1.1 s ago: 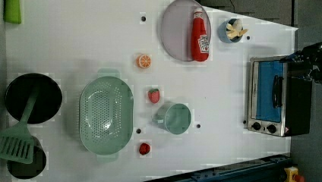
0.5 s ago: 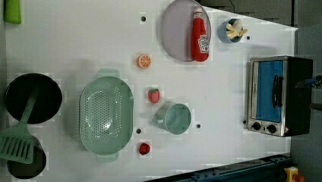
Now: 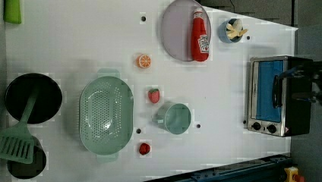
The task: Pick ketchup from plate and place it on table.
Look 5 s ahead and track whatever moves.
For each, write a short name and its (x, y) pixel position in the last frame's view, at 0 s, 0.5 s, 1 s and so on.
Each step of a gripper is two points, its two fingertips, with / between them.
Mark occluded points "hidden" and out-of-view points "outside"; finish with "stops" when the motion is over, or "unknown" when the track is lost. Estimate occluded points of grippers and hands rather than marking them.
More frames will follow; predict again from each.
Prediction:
red ketchup bottle: (200, 37) (200, 37) (200, 37) (200, 37) (199, 37) (199, 38) (198, 38) (215, 41) (235, 46) (271, 61) (262, 74)
black robot gripper: (279, 76)/(292, 96) (246, 64)/(262, 79) (225, 60)/(241, 70) (212, 54)/(229, 59) (202, 45)/(216, 48) (191, 41)/(198, 38) (187, 40)/(194, 37) (203, 43)/(209, 39) (222, 47)/(228, 44) (257, 62)/(263, 59) (249, 74)/(255, 72)

